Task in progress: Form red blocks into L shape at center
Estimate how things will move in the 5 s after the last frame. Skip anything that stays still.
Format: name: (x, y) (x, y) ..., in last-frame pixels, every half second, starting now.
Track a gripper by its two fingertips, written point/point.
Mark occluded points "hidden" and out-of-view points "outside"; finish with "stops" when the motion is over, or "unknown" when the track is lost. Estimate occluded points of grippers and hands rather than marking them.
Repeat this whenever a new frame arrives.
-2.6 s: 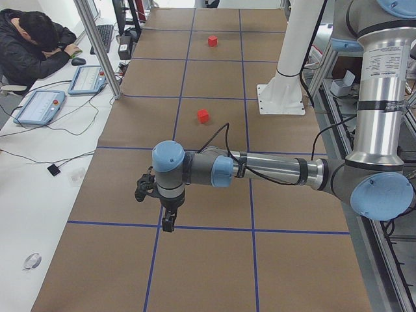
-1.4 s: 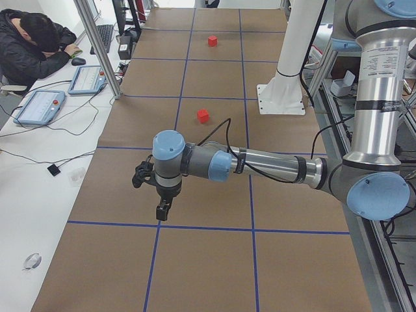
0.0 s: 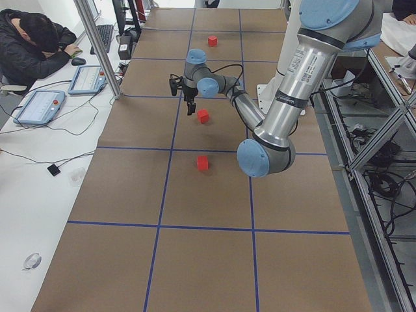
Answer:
red block: (203, 116) (203, 116) (203, 116) (203, 116) (203, 116) (203, 116) (200, 111) (196, 102) (192, 95) (187, 94) (185, 92)
robot's left gripper: (187, 115)/(184, 102) (203, 112)/(198, 100) (204, 115)/(199, 105) (204, 117)/(200, 107) (204, 119)/(200, 110) (205, 120)/(201, 111) (203, 115)/(201, 109) (198, 104)/(197, 97) (191, 95)/(192, 89) (185, 95)/(186, 90) (185, 96)/(186, 90)

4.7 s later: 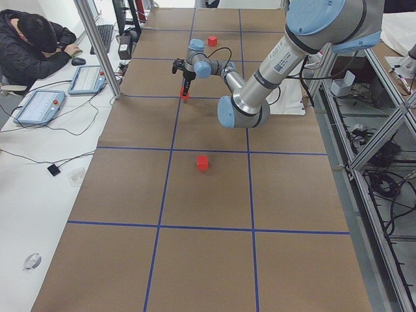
red block: (185, 93) (185, 92) (190, 92) (196, 92) (198, 94) stops
robot's left gripper: (184, 96)/(186, 91) (186, 95)/(187, 89) (192, 93)/(194, 88) (196, 95)/(197, 90) (198, 97)/(199, 92) (199, 97)/(200, 90) (195, 91)/(197, 82) (181, 90)/(183, 81) (160, 109)/(166, 100) (151, 116)/(158, 105) (151, 116)/(157, 106)
robot's right gripper: (207, 6)/(207, 1) (207, 6)/(207, 1) (207, 6)/(207, 1) (207, 6)/(207, 1) (207, 6)/(207, 1) (207, 6)/(207, 1) (206, 5)/(206, 0) (206, 9)/(204, 4) (209, 25)/(204, 22) (213, 37)/(206, 34) (215, 40)/(208, 36)

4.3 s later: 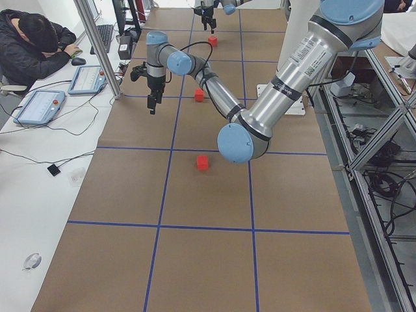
red block: (213, 41) (213, 41) (213, 41) (213, 41) (213, 41) (210, 43) (206, 45) (203, 47) (204, 56) (207, 69) (209, 80)
robot's left gripper: (153, 114)/(160, 104) (151, 116)/(157, 106) (151, 117)/(157, 106) (151, 117)/(157, 107) (151, 118)/(158, 108) (151, 119)/(158, 109) (151, 121)/(158, 111) (149, 133)/(157, 123) (157, 159)/(164, 146) (165, 165)/(168, 150) (166, 164)/(168, 149)
robot's right gripper: (213, 34)/(206, 30) (213, 39)/(206, 35) (216, 42)/(209, 38) (217, 43)/(210, 39) (217, 43)/(211, 40) (216, 43)/(212, 41) (208, 37)/(205, 34) (203, 44)/(201, 41) (208, 64)/(208, 60) (212, 74)/(211, 70) (214, 90)/(214, 84)

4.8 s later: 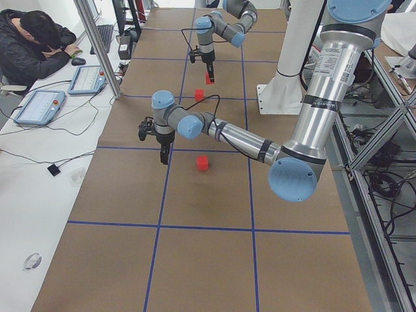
red block: (209, 78) (209, 83) (208, 88) (208, 92) stops
robot's right gripper: (213, 85)/(213, 80) (213, 95)/(213, 90) (212, 97)/(212, 91) stops

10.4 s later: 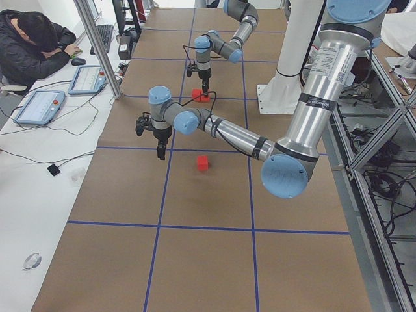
robot's left gripper: (163, 159)/(166, 145) (163, 158)/(165, 143) (171, 151)/(171, 136) (190, 149)/(189, 135) (199, 157)/(199, 143) (201, 161)/(202, 148) (200, 165)/(202, 151) (200, 168)/(201, 154) (201, 170)/(202, 156) (201, 168)/(202, 157) (202, 163)/(202, 155)
robot's right gripper: (207, 97)/(208, 90) (204, 95)/(206, 87) (199, 81)/(201, 73) (194, 66)/(196, 59) stops

